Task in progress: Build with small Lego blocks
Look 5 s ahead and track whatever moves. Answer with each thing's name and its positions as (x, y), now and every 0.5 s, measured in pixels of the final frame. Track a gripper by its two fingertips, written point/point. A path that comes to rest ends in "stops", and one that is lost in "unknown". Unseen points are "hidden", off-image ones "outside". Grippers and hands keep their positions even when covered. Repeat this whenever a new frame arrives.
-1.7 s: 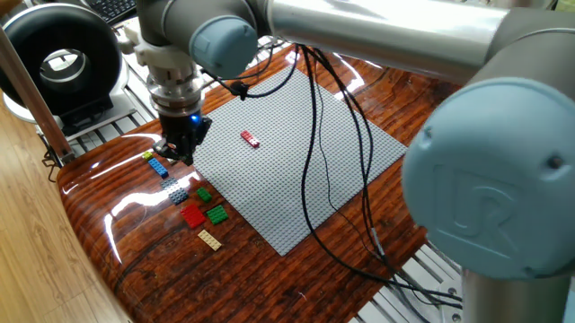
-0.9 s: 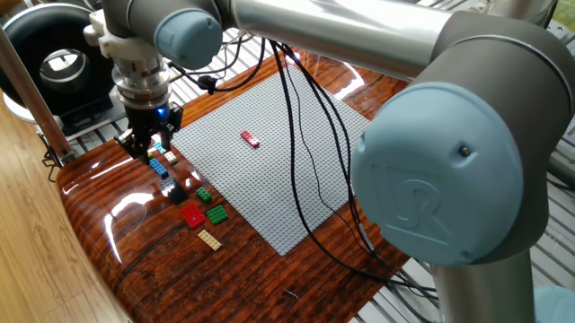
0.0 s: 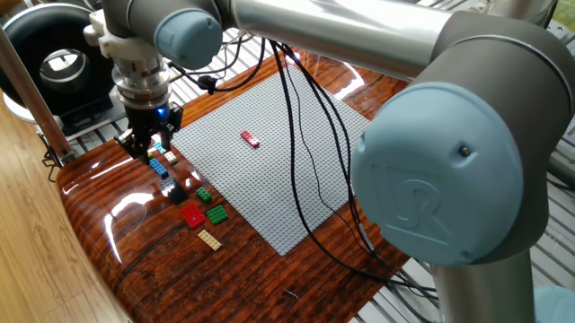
gripper: (148, 161)/(168, 149) (147, 162)/(166, 149) (150, 161)/(169, 148) (154, 160)/(173, 146) (150, 161)/(171, 148) (149, 165)/(170, 152) (149, 167)/(167, 156) (147, 168)/(164, 159) (144, 168)/(160, 159) stops

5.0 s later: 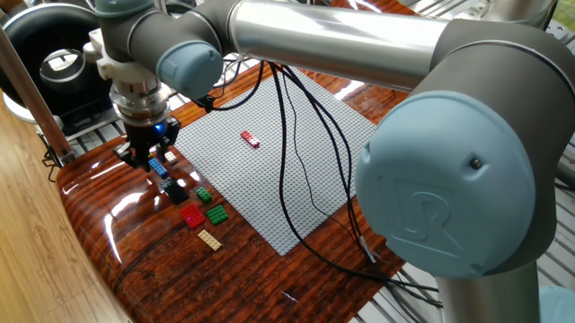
blue Lego brick: (158, 168) (158, 168) (159, 168) (159, 168) (162, 165) (176, 153) (201, 144) (217, 140) (233, 131) (244, 127) (250, 125)
gripper: (150, 168)/(164, 159) (155, 168)/(168, 160) (158, 166)/(159, 165) (155, 166)/(155, 166) (150, 162)/(151, 162) (168, 154)/(169, 154) (181, 150)/(181, 150) (207, 142)/(208, 142) (224, 133)/(224, 132) (236, 127)/(236, 126) (245, 123)/(246, 123)

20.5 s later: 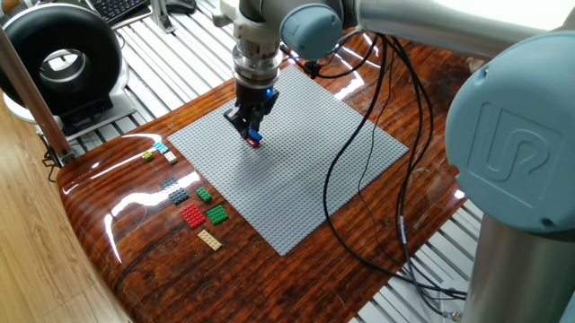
gripper: (244, 135)/(255, 128) (243, 136)/(255, 128) (242, 135)/(254, 128) (241, 135)/(253, 128) (241, 134)/(252, 127) (241, 133)/(253, 125) (246, 128)/(254, 123) (253, 124)/(253, 124) (257, 122)/(257, 121) (261, 121)/(261, 121) (263, 124)/(263, 124)

